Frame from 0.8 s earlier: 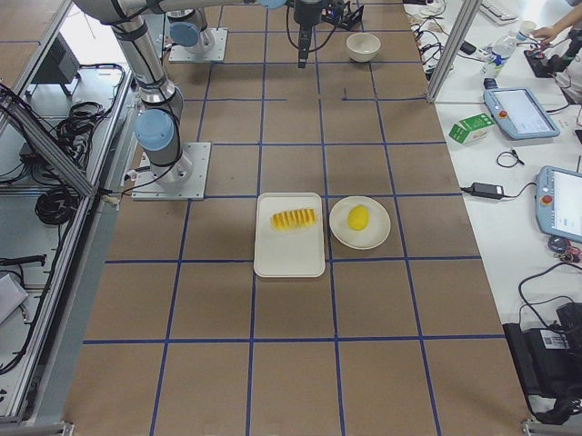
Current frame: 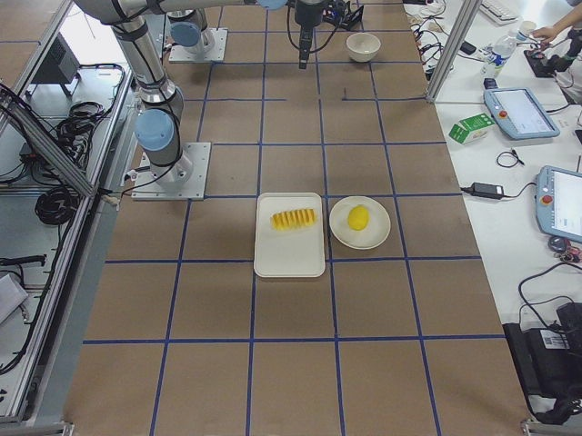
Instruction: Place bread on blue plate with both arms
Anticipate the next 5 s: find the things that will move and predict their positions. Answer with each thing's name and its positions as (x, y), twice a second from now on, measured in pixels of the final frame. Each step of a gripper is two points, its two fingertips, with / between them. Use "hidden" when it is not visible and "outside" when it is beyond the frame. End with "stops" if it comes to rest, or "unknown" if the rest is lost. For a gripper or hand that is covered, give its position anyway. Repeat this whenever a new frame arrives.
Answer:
ridged yellow bread: (294, 219) (294, 219) (294, 219) (294, 219) (294, 219) (294, 219) (293, 219) (290, 218) (296, 209) (308, 189) (313, 163)
black robot gripper: (303, 69)/(303, 64) (307, 107)/(308, 100) (312, 144)/(313, 136) (309, 173)/(310, 164) (304, 199)/(305, 189) (301, 221)/(301, 210) (300, 230)/(300, 216) (296, 227)/(297, 216) (303, 213)/(303, 205) (315, 193)/(315, 185) (320, 167)/(320, 159)

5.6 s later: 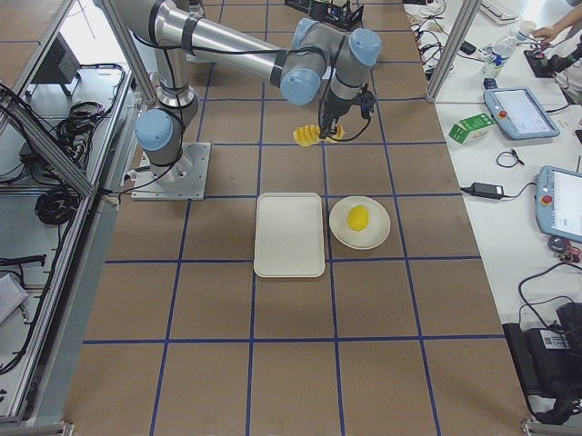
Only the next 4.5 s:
ridged yellow bread: (318, 134) (317, 113) (315, 92) (314, 82) (314, 83) (313, 86) (313, 89) stops
black robot gripper: (326, 138)/(326, 131) (324, 117)/(323, 110) (322, 95)/(321, 89) (321, 85)/(320, 78) (320, 85)/(319, 80) (319, 88)/(318, 82) (320, 91)/(319, 84) (320, 91)/(319, 83) (318, 86)/(317, 79) (316, 83)/(316, 76)

